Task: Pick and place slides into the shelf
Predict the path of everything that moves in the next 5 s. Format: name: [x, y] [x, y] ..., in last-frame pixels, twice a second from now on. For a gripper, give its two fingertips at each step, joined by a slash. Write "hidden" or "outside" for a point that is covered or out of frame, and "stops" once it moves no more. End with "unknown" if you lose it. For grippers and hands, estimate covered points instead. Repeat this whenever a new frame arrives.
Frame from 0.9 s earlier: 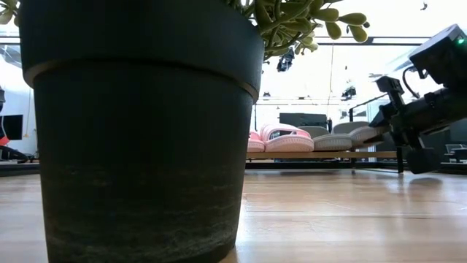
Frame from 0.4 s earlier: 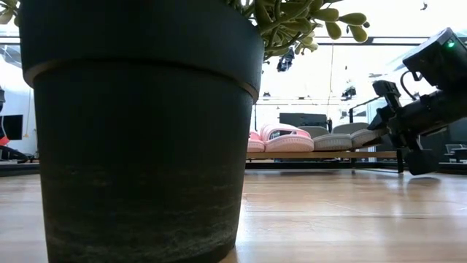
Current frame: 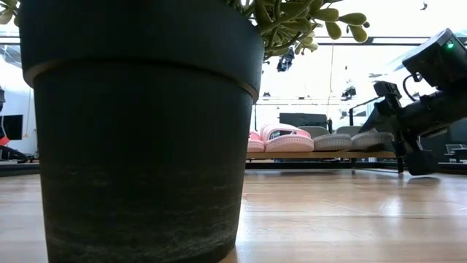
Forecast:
robot's left gripper: outside outside outside outside outside outside outside outside [143, 16]/[143, 16] [129, 21]/[129, 21] [129, 62]/[129, 62]
robot's right gripper: [359, 132]/[365, 148] [351, 129]/[361, 154] [329, 88]/[335, 119] [307, 5]/[303, 41] outside outside outside outside outside outside outside

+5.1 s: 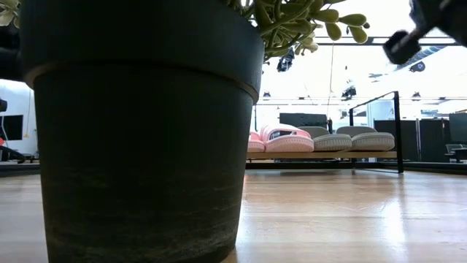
robot's left gripper: [126, 73]/[126, 73] [123, 83]/[123, 83] [124, 94]/[124, 94] stops
robot's right gripper: outside [403, 37]/[403, 37] [404, 54]/[404, 54] [376, 67]/[376, 68] stops

